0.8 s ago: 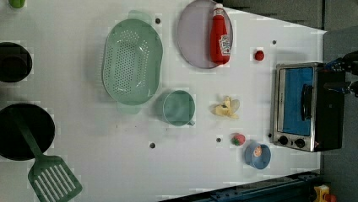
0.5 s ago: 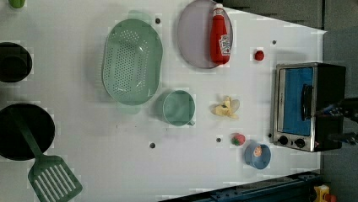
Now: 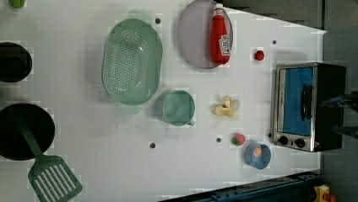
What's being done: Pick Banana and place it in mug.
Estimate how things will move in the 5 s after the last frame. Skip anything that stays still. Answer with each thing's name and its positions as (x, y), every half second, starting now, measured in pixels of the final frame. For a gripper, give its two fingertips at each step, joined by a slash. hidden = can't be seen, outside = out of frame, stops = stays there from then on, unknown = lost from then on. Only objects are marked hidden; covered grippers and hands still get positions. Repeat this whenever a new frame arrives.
peeled toy banana: (226, 108) (226, 108) (226, 108) (227, 107) (228, 107) (257, 103) (300, 99) (277, 98) (226, 116) (203, 115) (188, 119)
black two-finger gripper: (319, 104)/(333, 129) (249, 106)/(266, 121) (232, 104)/(247, 116) (221, 106)/(235, 114) (221, 108)/(227, 111) (250, 104)/(253, 107) (291, 100)/(294, 102) (268, 102)/(270, 105) (220, 124)/(224, 127) (197, 118)/(200, 121) (181, 120)/(185, 122)

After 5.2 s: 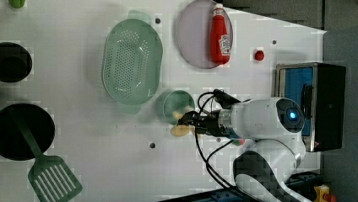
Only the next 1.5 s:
peeled toy banana: (184, 122) (178, 108) stops
black two-finger gripper: (177, 122)/(182, 124) (191, 107)/(205, 111) (277, 86)/(284, 108) (339, 93)/(347, 116)

